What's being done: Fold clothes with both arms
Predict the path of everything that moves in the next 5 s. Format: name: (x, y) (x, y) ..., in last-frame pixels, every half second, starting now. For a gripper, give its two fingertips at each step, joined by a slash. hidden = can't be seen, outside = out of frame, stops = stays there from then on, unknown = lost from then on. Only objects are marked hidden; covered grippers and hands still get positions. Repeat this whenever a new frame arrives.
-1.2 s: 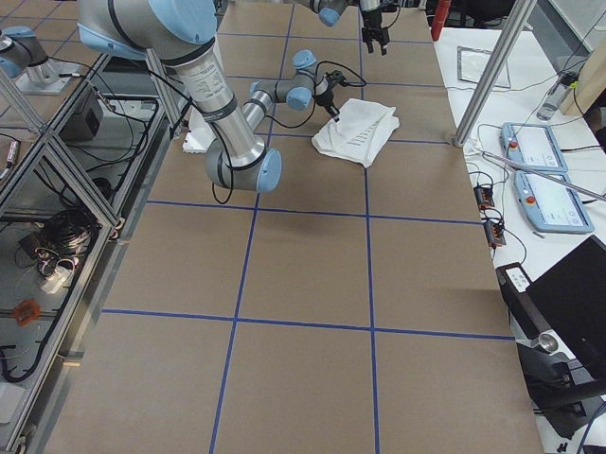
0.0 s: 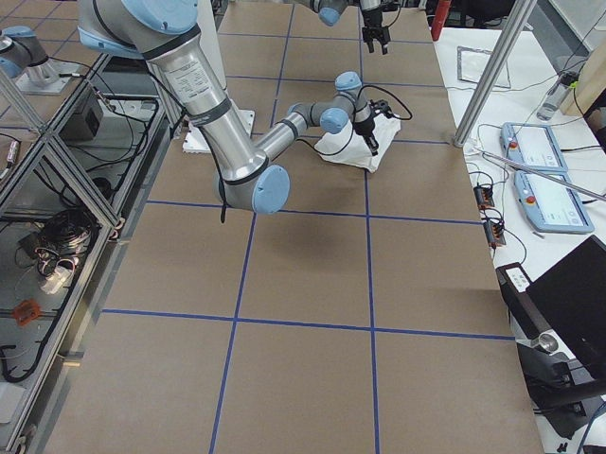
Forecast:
robot's left gripper: (372, 53)/(384, 55) (373, 53)/(385, 55) (374, 49)/(385, 51) (377, 19)/(380, 26) outside outside outside outside outside outside outside
robot's right gripper: (375, 155)/(375, 155) (379, 155)/(381, 159) (390, 150)/(399, 164) (414, 178)/(430, 196) (405, 229)/(424, 254) (373, 247)/(388, 275) (354, 272)/(364, 303) (351, 285)/(354, 318) (352, 296)/(354, 330) (351, 298)/(352, 333) (348, 298)/(349, 333)

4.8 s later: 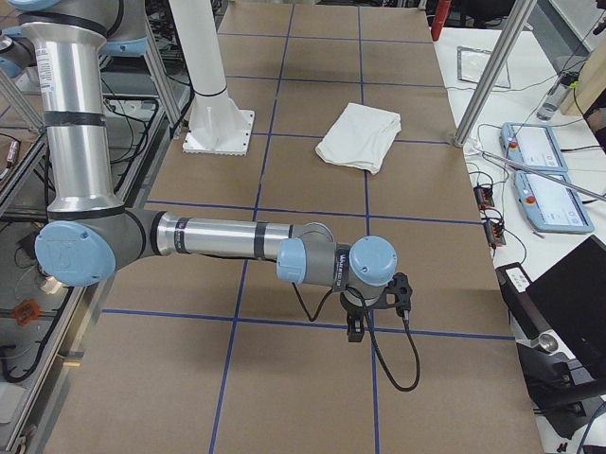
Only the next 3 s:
robot's right gripper: (350, 297)/(352, 332) (345, 299)/(346, 335) (339, 295)/(338, 329) stops

